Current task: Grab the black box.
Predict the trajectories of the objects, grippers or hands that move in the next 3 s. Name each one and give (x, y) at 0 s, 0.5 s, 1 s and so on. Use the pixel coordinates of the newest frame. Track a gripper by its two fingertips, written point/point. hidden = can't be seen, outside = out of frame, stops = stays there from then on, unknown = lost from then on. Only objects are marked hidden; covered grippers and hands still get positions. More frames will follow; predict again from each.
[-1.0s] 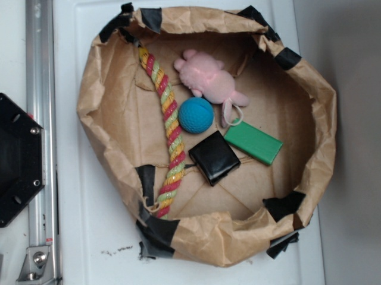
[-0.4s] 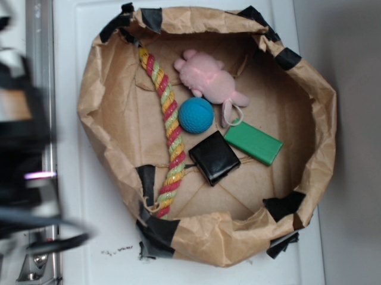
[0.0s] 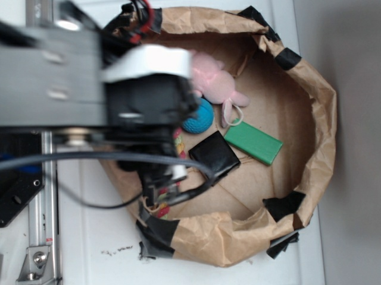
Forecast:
black box: (214, 158) (214, 158) (222, 159) (222, 166) (223, 174) hidden hidden
green block: (253, 142) (253, 142) (258, 140) (261, 143) stops
blue ball: (196, 115) hidden hidden hidden hidden hidden (209, 124)
pink plush bunny: (210, 82) (210, 82) hidden hidden hidden (212, 90) (212, 90)
black robot gripper: (137, 92)/(137, 154) (178, 94)/(172, 142) (229, 116)/(204, 142) (231, 136)/(205, 159) (234, 153)/(208, 175) (208, 148)/(191, 178) (168, 123)/(159, 159)

